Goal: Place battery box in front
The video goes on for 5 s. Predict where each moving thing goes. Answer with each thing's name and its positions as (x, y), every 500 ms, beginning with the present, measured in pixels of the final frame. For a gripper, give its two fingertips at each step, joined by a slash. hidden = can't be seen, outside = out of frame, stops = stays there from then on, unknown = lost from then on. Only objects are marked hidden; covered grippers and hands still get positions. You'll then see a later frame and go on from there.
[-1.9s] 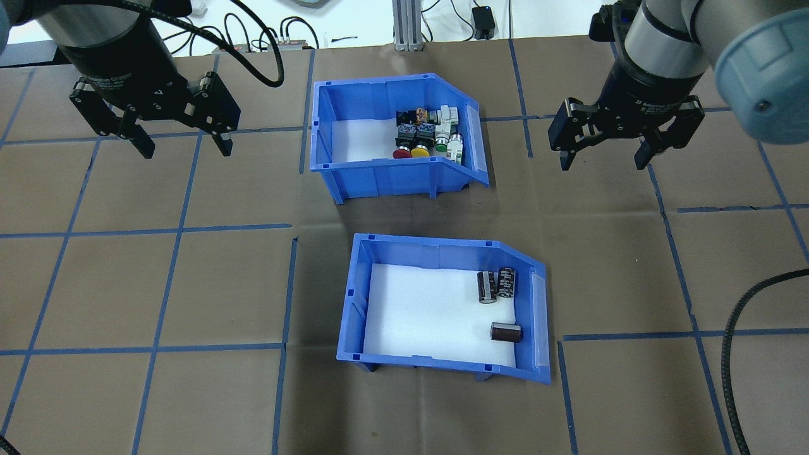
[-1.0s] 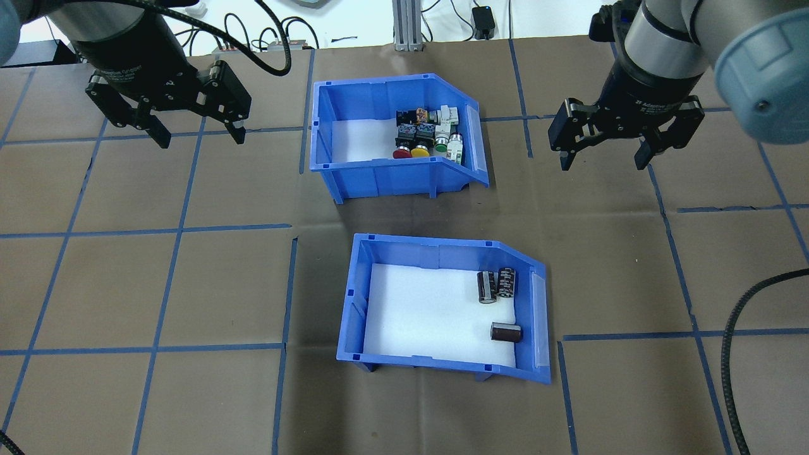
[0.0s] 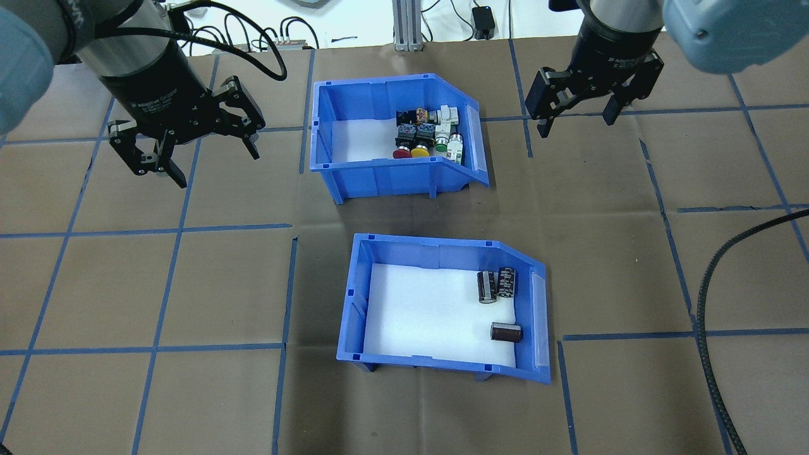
blue bin with black batteries: (444, 306) (444, 306) (444, 306) (444, 306) (444, 306) (444, 306) (444, 306) (445, 305) (430, 292) (385, 255) (351, 208)
blue bin with push buttons: (398, 136) (398, 136) (398, 136) (398, 136) (398, 136) (398, 136) (396, 133) (408, 116) (461, 84) (557, 59) (651, 93)
robot's left gripper: (186, 181)/(252, 156) (237, 287)/(288, 235) (321, 375)/(344, 308) (382, 404)/(389, 336) (410, 395)/(413, 332) (415, 402)/(419, 340) (417, 395)/(420, 355) (425, 368)/(425, 368) (418, 347)/(418, 347) (367, 304)/(367, 304) (320, 254)/(320, 254)
robot's right gripper: (544, 132)/(605, 122) (511, 112)/(554, 82) (455, 103)/(476, 62) (390, 139)/(399, 96) (374, 176)/(376, 135) (373, 180)/(375, 145) (379, 166)/(380, 163) (383, 151)/(383, 150) (445, 112)/(445, 112) (548, 86)/(547, 86) (656, 118)/(656, 117)

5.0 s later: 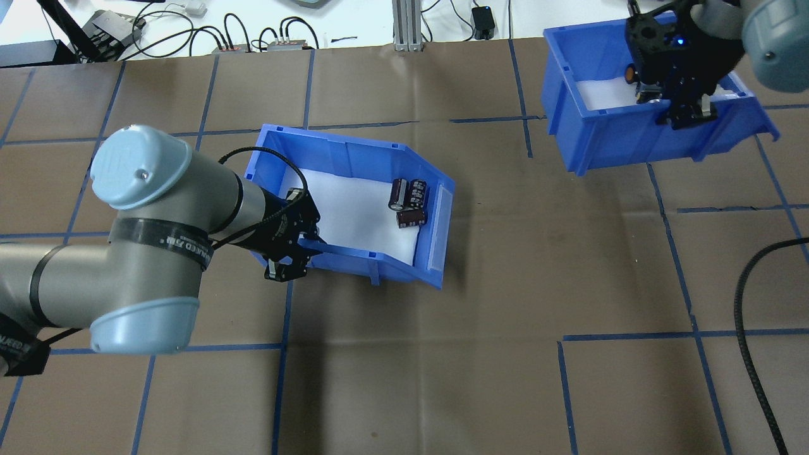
blue bin with black batteries: (349, 205) (358, 144) (411, 94) (442, 101) (441, 111) (434, 114) stops
blue bin with push buttons: (656, 95) (673, 138) (665, 169) (642, 207) (593, 239) (548, 266) (513, 285) (476, 286) (465, 289) (459, 293) (459, 293)
robot's left gripper: (320, 250)/(320, 250) (335, 180)/(335, 180) (401, 117)/(401, 114) (436, 123)/(437, 118) (423, 146)/(426, 116) (397, 136)/(400, 106) (307, 148)/(333, 101) (214, 157)/(275, 136) (184, 173)/(252, 173) (181, 173)/(249, 176) (186, 166)/(252, 169)
robot's right gripper: (659, 121)/(659, 121) (680, 177)/(680, 177) (673, 212)/(673, 211) (655, 259)/(655, 257) (592, 287)/(591, 286) (542, 322)/(542, 320) (508, 343)/(507, 341) (460, 344)/(460, 341) (452, 375)/(451, 314) (457, 368)/(457, 306) (506, 337)/(517, 272)

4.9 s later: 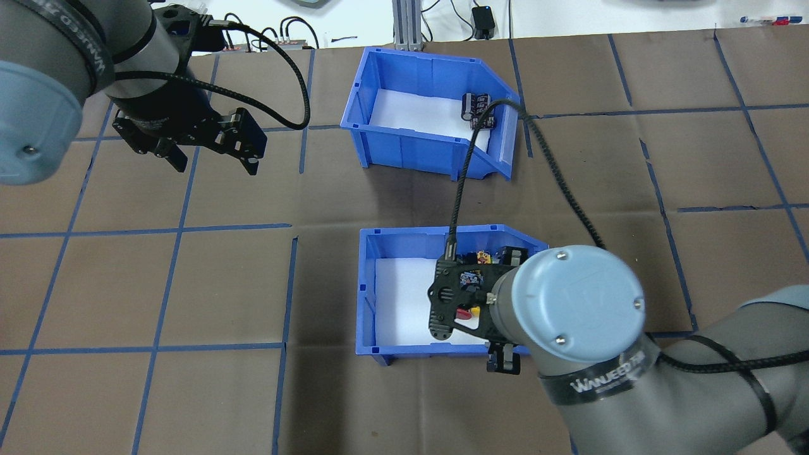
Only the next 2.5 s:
robot's left gripper: (185, 166)/(251, 169) (189, 164)/(254, 166) (190, 148)/(255, 148) stops
robot's right gripper: (490, 346)/(497, 281) (550, 286)/(585, 231) (546, 189)/(610, 168) (545, 160)/(612, 155) (557, 170)/(623, 170) (558, 168)/(625, 168)

